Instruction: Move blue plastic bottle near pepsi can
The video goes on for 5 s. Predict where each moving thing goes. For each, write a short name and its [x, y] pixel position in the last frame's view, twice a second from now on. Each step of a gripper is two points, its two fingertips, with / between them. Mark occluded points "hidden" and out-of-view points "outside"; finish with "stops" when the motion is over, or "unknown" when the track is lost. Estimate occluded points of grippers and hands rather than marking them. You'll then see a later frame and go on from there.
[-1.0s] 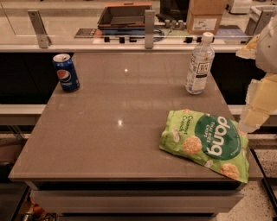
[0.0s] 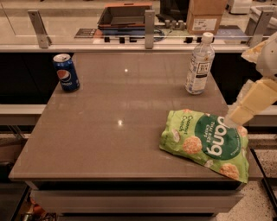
clear plastic water bottle: [200, 66] [200, 66] [200, 66] [200, 66] [200, 66] [199, 66] [195, 66] [193, 65] [191, 65] [187, 62] [174, 52]
robot gripper: [228, 123]/[230, 108] [215, 110]/[222, 97] [204, 88]/[211, 79] [195, 73]/[204, 66] [188, 69]/[197, 63] [183, 69]/[191, 63] [185, 63]/[194, 55] [186, 62]/[193, 55] [184, 62]/[191, 55] [180, 58]/[187, 51] [168, 48]/[174, 41]

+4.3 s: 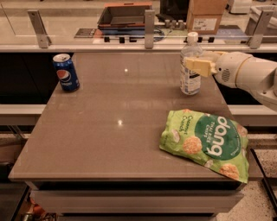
clear plastic water bottle: [191, 65] [178, 55] [165, 46] [148, 43] [122, 52] [106, 59] [95, 61] [95, 63] [95, 65] stops
robot gripper: [184, 62]/[191, 55] [172, 52]/[178, 44] [159, 42]/[166, 34] [143, 38]/[149, 30] [117, 48]/[123, 39] [100, 55]/[106, 45] [89, 59]/[95, 47] [90, 61]/[96, 50] [89, 63]/[95, 52] stops

